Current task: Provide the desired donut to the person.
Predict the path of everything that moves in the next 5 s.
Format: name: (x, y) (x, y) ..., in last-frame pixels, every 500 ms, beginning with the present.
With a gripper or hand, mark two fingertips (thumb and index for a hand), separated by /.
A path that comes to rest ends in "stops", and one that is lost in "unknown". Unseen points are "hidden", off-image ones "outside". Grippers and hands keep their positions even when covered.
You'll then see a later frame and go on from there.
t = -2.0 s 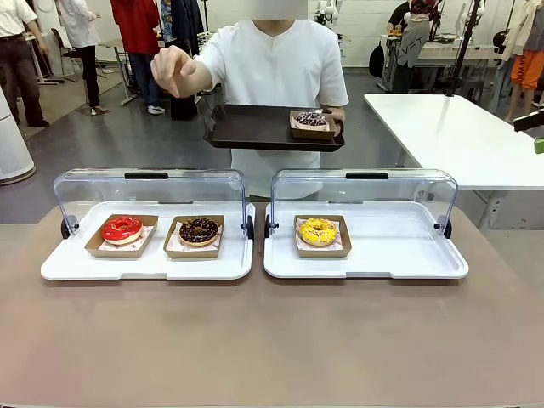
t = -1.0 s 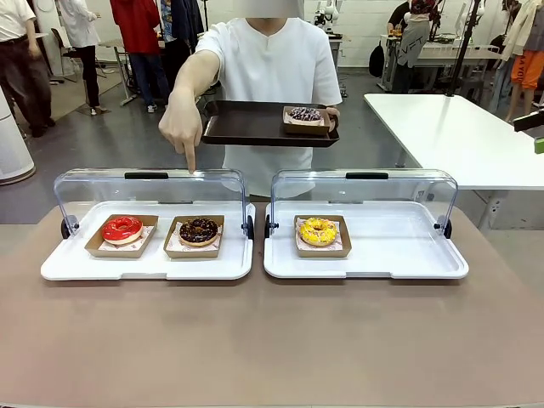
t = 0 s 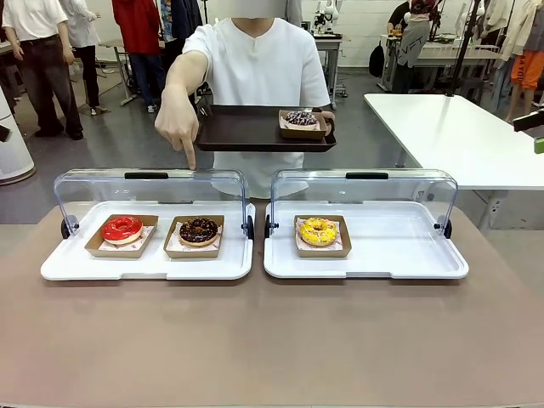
white-sprinkled chocolate donut in paper box: (302, 124) (306, 125) (310, 125) (314, 126) stops
hand on the right: (320, 114)/(326, 132) (325, 114)/(331, 132) (330, 114)/(335, 133) (335, 115)/(339, 133) stops
robot's left gripper: outside/(8, 137) (33, 176)/(54, 151) (103, 202)/(116, 178) (146, 226)/(158, 198) (152, 236)/(166, 207) (152, 237)/(166, 209) (156, 242)/(169, 215) (164, 248)/(174, 224) (163, 251)/(173, 227) (163, 254)/(173, 230) (165, 258)/(175, 233)

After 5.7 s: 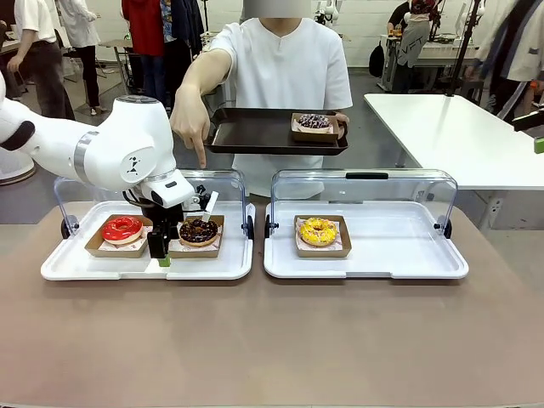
chocolate donut with nut topping in paper box: (196, 235) (196, 235) (196, 235) (196, 235) (195, 235) (194, 235) (194, 235) (191, 236) (186, 230) (181, 221) (181, 202)
hand on the left: (204, 139)/(203, 167) (204, 139)/(203, 167) (204, 139)/(202, 167) (202, 140)/(201, 169) (203, 135)/(199, 154) (205, 120)/(197, 124) (214, 122)/(207, 138) (215, 122)/(207, 139) (214, 121)/(206, 138) (212, 121)/(204, 137) (208, 122)/(200, 139)
robot's left gripper: (166, 266)/(175, 241) (166, 267)/(174, 242) (167, 267)/(174, 241) (170, 265)/(174, 250) (173, 261)/(175, 253) (174, 258)/(174, 257) (173, 257)/(173, 257) (168, 252)/(168, 252) (156, 245)/(156, 245) (146, 237)/(146, 236) (145, 200)/(145, 199)

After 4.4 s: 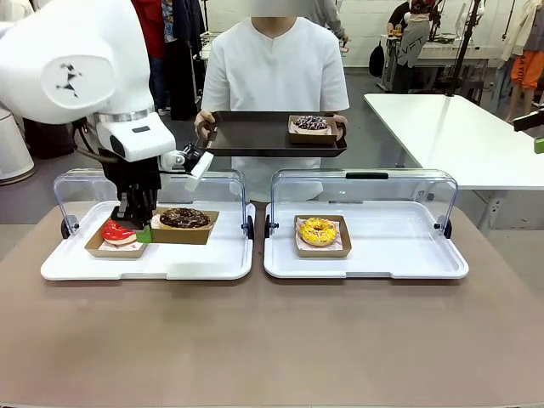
chocolate donut with nut topping in paper box: (181, 224) (181, 206) (180, 188) (180, 180) (180, 180) (180, 172) (187, 142) (198, 115) (206, 121) (207, 130) (209, 134)
black serving tray: (272, 133) (271, 136) (269, 139) (266, 145) (262, 152) (261, 153) (260, 153) stops
white-sprinkled chocolate donut in paper box: (312, 129) (313, 131) (314, 133) (313, 139) (311, 146) (310, 147) (310, 146) stops
hand on the left: (212, 121)/(205, 137) (209, 122)/(201, 139) (205, 123)/(196, 141) (198, 126)/(190, 147) (189, 132)/(182, 155) (190, 134)/(181, 155) (190, 134)/(180, 155) (188, 133)/(179, 155) (185, 132)/(178, 155) (183, 131)/(178, 155) (180, 131)/(177, 154)
hand on the right: (333, 118)/(338, 137) (335, 120)/(341, 139) (337, 121)/(343, 141) (338, 125)/(344, 146) (337, 131)/(344, 154) (337, 131)/(344, 154) (337, 131)/(343, 154) stops
robot's left gripper: (147, 241)/(147, 240) (145, 206)/(146, 206) (144, 196)/(145, 196) (145, 197)/(145, 196) (145, 197)/(145, 196) (145, 195)/(145, 195) (147, 150)/(148, 149) (175, 118)/(175, 118) (180, 128)/(180, 128) (184, 135)/(184, 134) (186, 141)/(189, 138)

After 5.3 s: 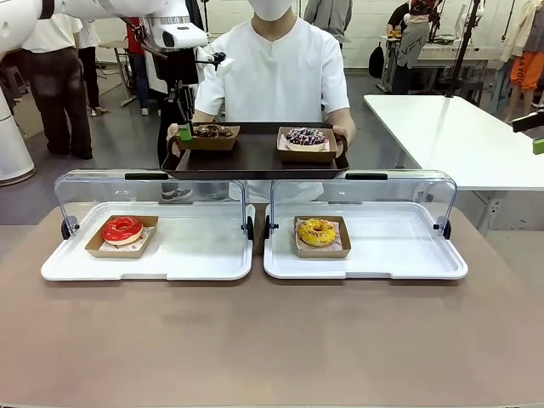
chocolate donut with nut topping in paper box: (210, 137) (209, 141) (208, 142) (206, 142) (205, 143) (211, 133) (243, 122) (299, 118) (367, 120) (413, 126) (448, 137)
black serving tray: (256, 150) (256, 152) (256, 152) (254, 152) (252, 152) (257, 142) (287, 129) (337, 122) (384, 118) (418, 119) (444, 128)
white-sprinkled chocolate donut in paper box: (306, 144) (306, 145) (305, 145) (303, 145) (302, 145) (305, 135) (329, 121) (365, 112) (390, 105) (408, 106) (428, 116)
hand on the left: (178, 130)/(177, 154) (177, 131)/(176, 155) (177, 131)/(176, 156) (175, 131)/(174, 156) (172, 133)/(173, 156) (178, 125)/(180, 146) (212, 117)/(215, 135) (273, 116)/(282, 130) (356, 123)/(361, 132) (415, 132)/(418, 139) (455, 143)/(459, 150)
hand on the right: (333, 129)/(339, 152) (333, 130)/(339, 153) (332, 130)/(338, 153) (331, 130)/(337, 153) (329, 131)/(335, 154) (331, 122)/(336, 142) (348, 109)/(354, 125) (376, 100)/(378, 112) (389, 93)/(384, 104) (400, 94)/(391, 105) (417, 105)/(408, 113)
robot's left gripper: (185, 139)/(192, 132) (183, 140)/(193, 129) (182, 138)/(194, 126) (172, 136)/(189, 121) (117, 170)/(139, 147) (104, 179)/(127, 153) (105, 179)/(128, 154) (105, 179)/(128, 153) (90, 167)/(115, 142) (6, 152)/(37, 125) outside

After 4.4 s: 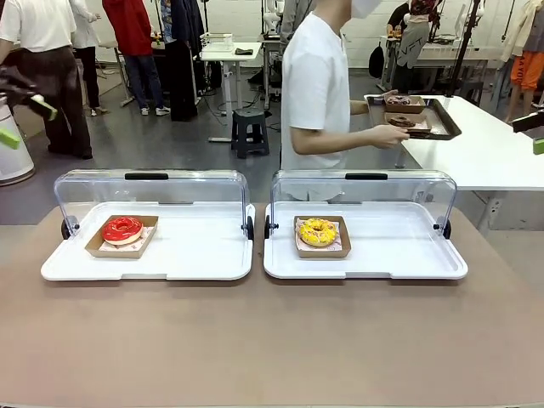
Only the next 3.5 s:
chocolate donut with nut topping in paper box: (405, 124) (444, 135) (463, 143) (470, 149) stops
black serving tray: (412, 117) (440, 127) (459, 135) (468, 141) stops
white-sprinkled chocolate donut in paper box: (404, 104) (424, 115) (442, 122) (450, 129) stops
hand on the left: (406, 130)/(409, 137) (451, 141)/(455, 149) (471, 149)/(475, 156) (484, 157)/(489, 165) stops
hand on the right: (396, 92)/(388, 103) (414, 104)/(405, 112) (428, 111)/(419, 118) (438, 119)/(427, 125) stops
robot's left gripper: (18, 146)/(51, 119) outside/(1, 167) outside stops

